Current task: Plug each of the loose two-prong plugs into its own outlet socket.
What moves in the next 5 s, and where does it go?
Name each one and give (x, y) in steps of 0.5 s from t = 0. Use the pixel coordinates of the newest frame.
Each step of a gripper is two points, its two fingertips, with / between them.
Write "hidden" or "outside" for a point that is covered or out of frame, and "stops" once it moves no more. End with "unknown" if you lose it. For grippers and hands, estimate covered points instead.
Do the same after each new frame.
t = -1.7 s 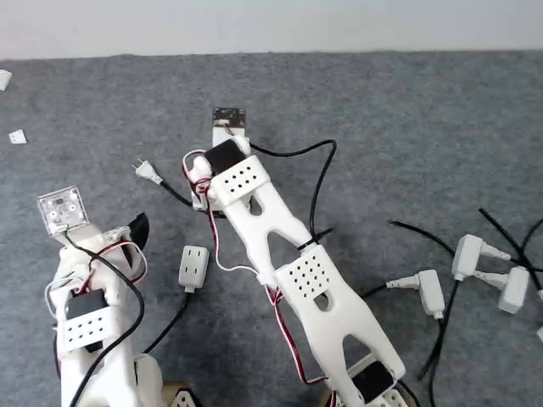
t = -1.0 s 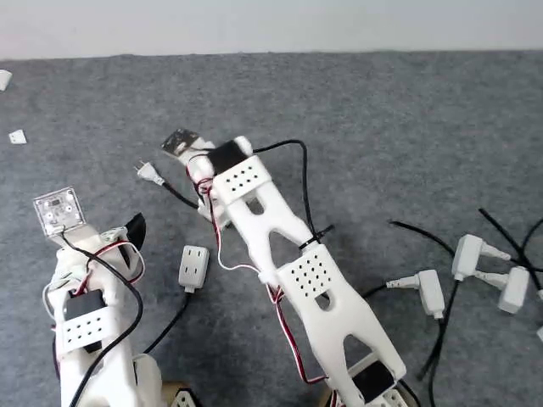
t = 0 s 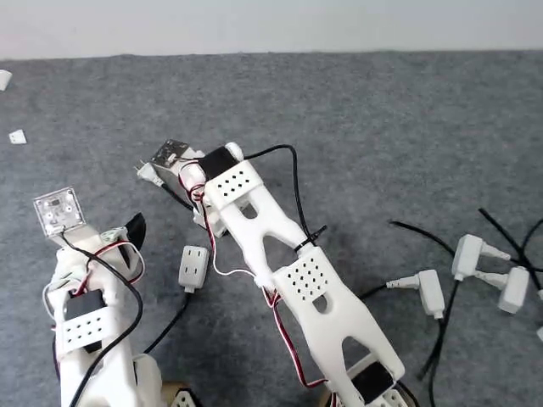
white two-prong plug with black cord: (166, 186) (166, 187) (166, 189) (185, 190) (216, 191) (247, 217) (277, 243) (301, 264) (299, 266) stops
left gripper: (126, 229)/(140, 213) (127, 229)/(141, 213) (128, 229)/(143, 213) (127, 224)/(142, 208) (125, 215)/(140, 199) (125, 215)/(140, 199) (125, 215)/(140, 199) (125, 215)/(140, 199) (125, 215)/(140, 199) (125, 215)/(140, 199) (128, 217)/(145, 202)
right gripper: (221, 209)/(212, 224) (218, 210)/(210, 222) (214, 212)/(207, 220) (227, 205)/(220, 212) (251, 193)/(243, 200) (278, 195)/(269, 201) (306, 197)/(296, 201) (325, 204)/(315, 207) (315, 234)/(303, 236) (304, 265)/(291, 264) (301, 268)/(287, 267)

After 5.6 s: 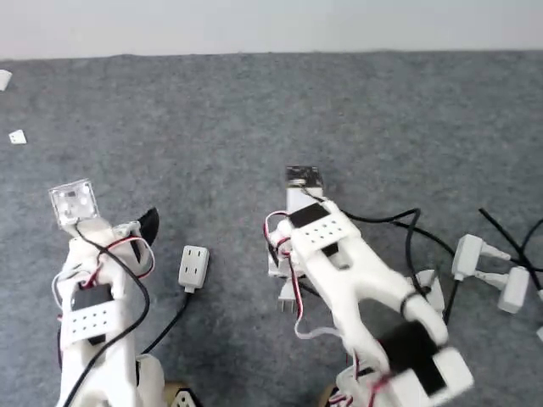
white two-prong plug with black cord: (293, 270) (245, 250) (202, 246) (206, 257) (246, 238) (253, 231) (264, 225) (265, 225) (276, 219) (285, 215) (288, 213)
white outlet socket with black cord: (189, 282) (189, 282) (199, 289) (207, 293) (209, 294) (211, 293) (211, 293) (211, 293) (214, 288) (226, 274) (236, 262)
left gripper: (134, 220)/(155, 208) (146, 242)/(174, 240) (164, 265)/(190, 277) (181, 279)/(201, 293) (188, 264)/(210, 269) (200, 272)/(221, 290) (211, 276)/(232, 296) (212, 273)/(236, 290) (212, 271)/(235, 288) (218, 259)/(245, 267) (226, 249)/(256, 249)
right gripper: (300, 271)/(286, 271) (262, 266)/(248, 274) (229, 265)/(216, 276) (222, 265)/(210, 277) (255, 237)/(239, 246) (261, 233)/(245, 240) (271, 226)/(255, 233) (271, 226)/(255, 233) (283, 224)/(266, 230) (292, 221)/(276, 226) (294, 220)/(278, 225)

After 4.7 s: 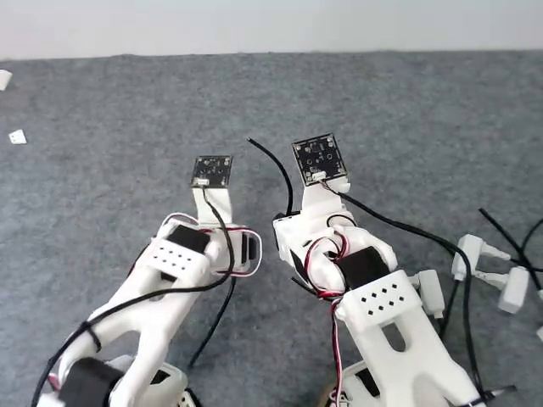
white two-prong plug with black cord: (288, 213) (288, 213) (288, 217) (284, 228) (279, 238) (278, 240) (278, 239) (278, 240) (279, 240) (282, 233) (285, 227)
left gripper: (223, 253)/(252, 254) (228, 246)/(258, 246) (222, 249)/(274, 252) (202, 247)/(265, 245) (192, 241)/(257, 236) (192, 243)/(257, 238) (192, 243)/(257, 238) (192, 242)/(257, 237) (192, 243)/(257, 238) (195, 243)/(256, 242) (198, 243)/(255, 247)
right gripper: (294, 220)/(278, 225) (294, 220)/(278, 225) (296, 226)/(280, 230) (297, 241)/(280, 246) (295, 250)/(276, 256) (293, 255)/(273, 261) (294, 258)/(274, 263) (293, 259)/(276, 265) (293, 259)/(278, 265) (296, 251)/(281, 257) (299, 244)/(284, 250)

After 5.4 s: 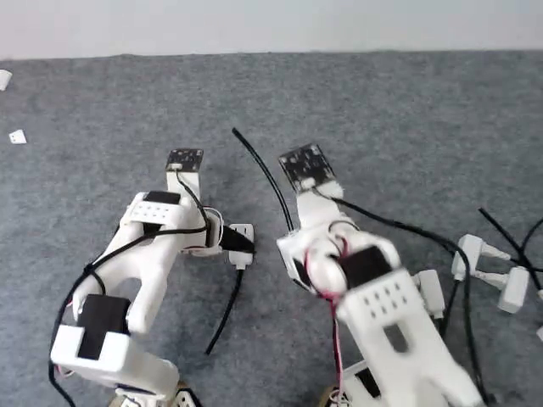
white two-prong plug with black cord: (288, 222) (276, 226) (265, 231) (268, 229) (269, 227) (270, 227) (278, 225) (279, 225) (281, 222) stops
white outlet socket with black cord: (239, 260) (230, 268) (221, 276) (216, 274) (217, 273) (221, 274) (238, 280) (241, 282) (241, 281) (235, 264) (225, 235)
left gripper: (200, 243)/(255, 250) (206, 253)/(252, 264) (212, 263)/(249, 278) (206, 257)/(265, 270) (200, 249)/(242, 248) (213, 256)/(239, 262) (231, 265)/(252, 280) (229, 272)/(262, 301) (229, 273)/(259, 299) (224, 254)/(249, 267) (213, 225)/(240, 224)
right gripper: (302, 238)/(286, 244) (291, 242)/(274, 249) (279, 245)/(261, 254) (282, 243)/(264, 252) (283, 242)/(265, 251) (284, 241)/(266, 251) (290, 240)/(271, 248) (291, 240)/(272, 248) (294, 237)/(275, 246) stops

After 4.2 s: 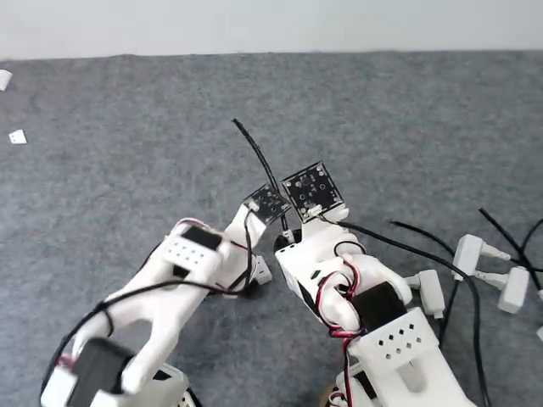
white two-prong plug with black cord: (283, 220) (283, 220) (283, 220) (283, 220) (283, 220) (283, 220) (279, 226) (269, 232) (273, 237) (282, 235) (258, 231)
white outlet socket with black cord: (241, 281) (231, 252) (223, 228) stops
left gripper: (231, 271)/(254, 293) (220, 243)/(245, 250) (211, 219)/(239, 215) (211, 217)/(240, 217) (205, 227)/(236, 232) (199, 237)/(232, 248) (204, 245)/(221, 256) (216, 254)/(232, 270) (216, 261)/(232, 275) (218, 263)/(234, 278) (165, 256)/(179, 258)
right gripper: (295, 236)/(277, 244) (295, 236)/(277, 244) (295, 236)/(277, 244) (295, 236)/(277, 244) (295, 236)/(277, 244) (295, 236)/(277, 244) (294, 239)/(276, 248) (283, 247)/(265, 255) (283, 247)/(265, 255) (289, 239)/(270, 246) (261, 234)/(244, 242)

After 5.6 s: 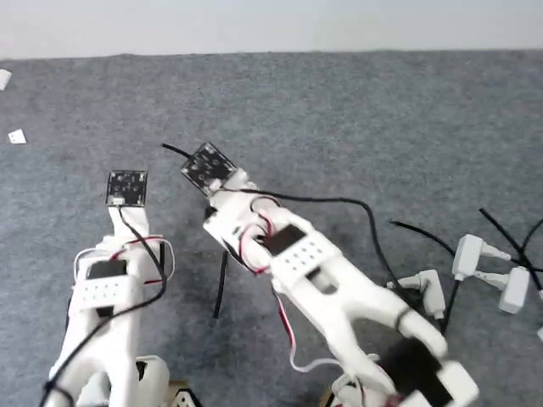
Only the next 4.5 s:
white two-prong plug with black cord: (212, 190) (209, 186) (205, 182) (201, 178) (203, 172) (206, 180) (208, 187) stops
white outlet socket with black cord: (223, 225) (222, 221) (221, 217) (221, 212) (222, 216) (223, 228) (224, 226) (223, 221) (223, 220) (216, 216)
right gripper: (224, 205)/(209, 215) (223, 201)/(208, 212) (222, 197)/(207, 208) (219, 192)/(205, 203) (221, 188)/(206, 198) (222, 196)/(208, 206) (224, 202)/(210, 213) (221, 200)/(208, 212) (220, 198)/(208, 212) (222, 195)/(213, 211)

